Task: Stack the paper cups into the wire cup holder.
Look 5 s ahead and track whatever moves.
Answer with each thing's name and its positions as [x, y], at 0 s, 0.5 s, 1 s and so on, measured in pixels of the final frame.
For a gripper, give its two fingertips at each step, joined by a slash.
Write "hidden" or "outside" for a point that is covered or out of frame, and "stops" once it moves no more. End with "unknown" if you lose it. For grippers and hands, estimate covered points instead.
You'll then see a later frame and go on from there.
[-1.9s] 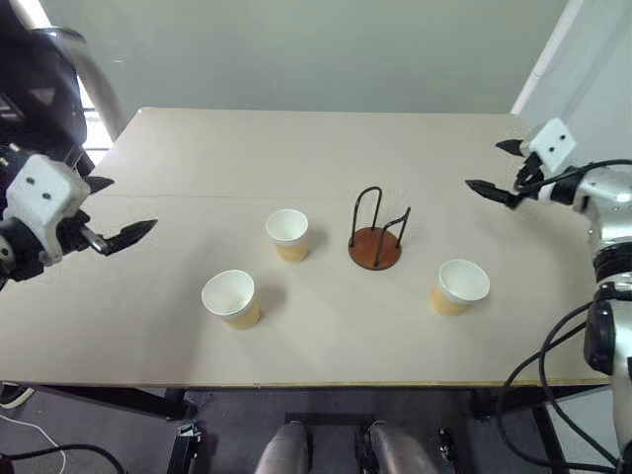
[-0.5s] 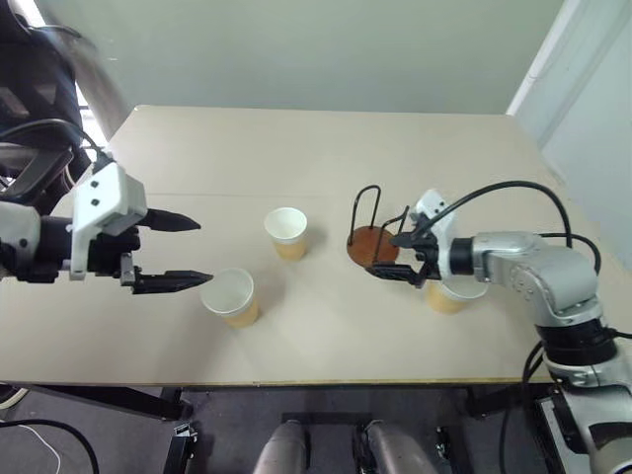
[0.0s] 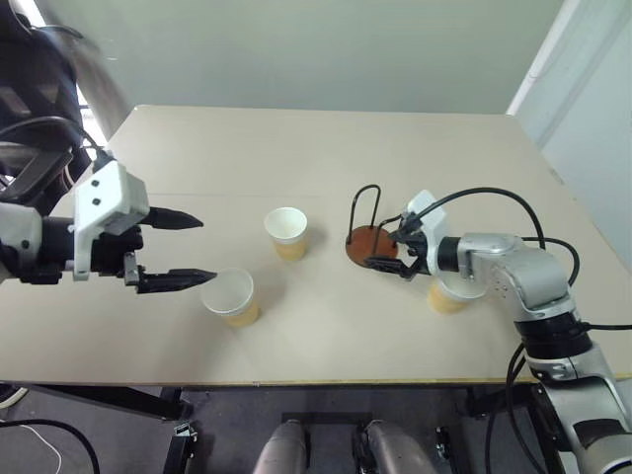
wire cup holder with wooden base: [376, 233] [376, 233] [357, 276] [345, 307] [339, 310] [338, 307] [336, 303] stops
left gripper: [204, 224]/[218, 275] [202, 224]/[217, 275] [203, 219]/[218, 269] [208, 217]/[221, 268] [209, 217]/[221, 268] [224, 230]/[228, 287] [227, 244]/[228, 301] [225, 257]/[226, 313] [229, 256]/[229, 313] [234, 256]/[233, 313] [240, 257]/[237, 314]
right gripper: [388, 235]/[363, 261] [373, 233]/[362, 244] [356, 279]/[354, 287] [345, 316]/[345, 324] [341, 321]/[342, 330] [345, 319]/[347, 327] [343, 314]/[347, 322] [341, 308]/[345, 316] [374, 297]/[383, 318] [414, 285]/[428, 321] [454, 273]/[472, 324]

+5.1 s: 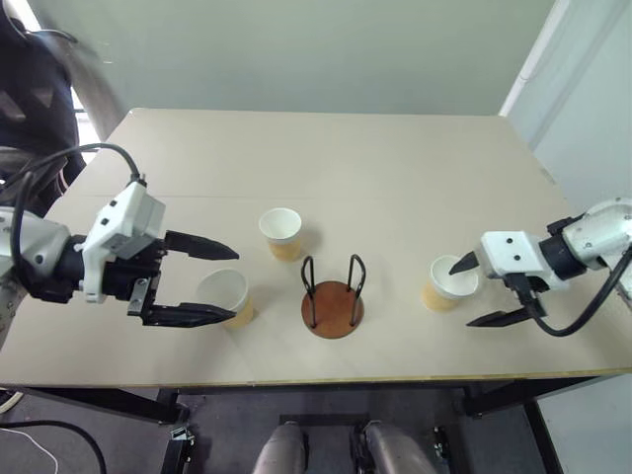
yellow paper cup: [450, 284] [455, 286] [443, 264] [355, 243] [346, 245] [342, 259] [343, 261] [337, 277] [339, 287] stops
left gripper: [240, 257]/[237, 314] [234, 261]/[235, 317] [229, 257]/[231, 313] [220, 256]/[224, 317] [213, 270]/[222, 333] [209, 270]/[220, 333] [208, 267]/[218, 331] [203, 266]/[214, 331] [201, 290]/[209, 351] [221, 287]/[222, 342] [239, 285]/[235, 337]
right gripper: [448, 274]/[466, 325] [445, 278]/[457, 314] [454, 269]/[447, 283] [379, 244]/[372, 267] [364, 247]/[359, 267] [358, 262]/[354, 280] [354, 264]/[353, 280] [345, 274]/[357, 284] [370, 201]/[391, 246] [445, 192]/[459, 240] [455, 202]/[462, 250]

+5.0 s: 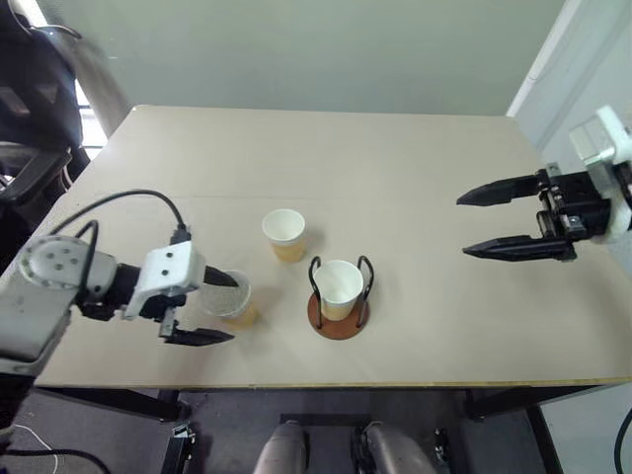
wire cup holder with wooden base: [340, 300] [340, 300] [350, 301] [354, 301] [360, 303] stops
yellow paper cup: [339, 287] [339, 287] [349, 289] [354, 289] [362, 292] stops
yellow paper cup: [229, 299] [228, 295] [251, 225] [337, 201] [371, 237] [368, 252] [365, 261] [361, 262] [361, 282] stops
yellow paper cup: [287, 235] [287, 235] [298, 233] [302, 235] [308, 236] stops
left gripper: [239, 285]/[235, 337] [234, 295]/[238, 314] [251, 229]/[261, 243] [335, 204]/[342, 223] [366, 243]/[370, 262] [364, 257]/[365, 275] [361, 265]/[362, 281] [358, 264]/[359, 280] [389, 238]/[353, 283] [317, 210]/[303, 251] [319, 233]/[308, 266]
right gripper: [455, 202]/[462, 250] [460, 203]/[464, 250] [519, 198]/[523, 250] [530, 211]/[522, 268] [520, 223]/[508, 277] [523, 230]/[507, 284] [520, 237]/[504, 290] [519, 237]/[502, 289] [523, 229]/[505, 283] [515, 226]/[499, 278] [516, 224]/[500, 276]

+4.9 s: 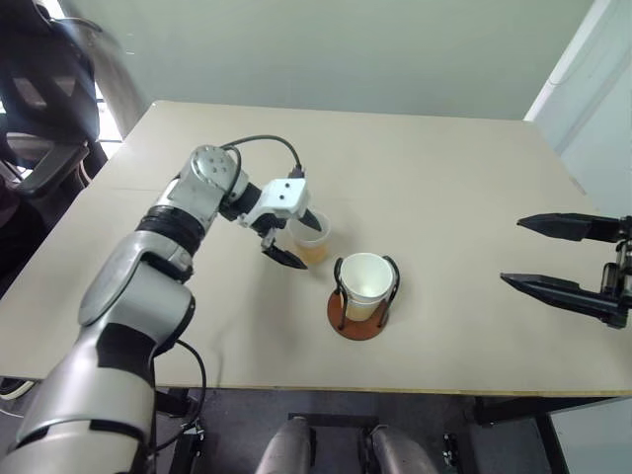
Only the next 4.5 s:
wire cup holder with wooden base: [360, 301] [360, 301] [360, 301] [360, 301] [360, 301] [360, 301] [360, 301] [355, 301] [350, 300] [348, 300]
yellow paper cup: [363, 291] [363, 291] [363, 291] [363, 291] [363, 291] [363, 291] [362, 291] [357, 290] [353, 290] [350, 289]
yellow paper cup: [365, 283] [365, 283] [365, 283] [365, 283] [365, 283] [365, 283] [364, 283] [359, 283] [354, 282] [351, 281]
yellow paper cup: [311, 237] [311, 237] [303, 226] [381, 215] [376, 235] [370, 251] [368, 274] [362, 274] [355, 274] [352, 275]
left gripper: [321, 231]/[308, 268] [311, 240]/[308, 258] [302, 229]/[305, 239] [373, 217]/[375, 233] [367, 238]/[367, 253] [366, 252]/[361, 268] [352, 259]/[337, 278] [259, 243]/[268, 259] [165, 226]/[200, 241] [111, 218]/[160, 231]
right gripper: [516, 223]/[500, 275] [516, 228]/[500, 279] [519, 224]/[503, 276] [523, 218]/[506, 271] [533, 228]/[513, 280] [533, 229]/[513, 282] [530, 226]/[510, 277] [514, 208]/[496, 252] [498, 191]/[481, 226] [485, 179]/[469, 208]

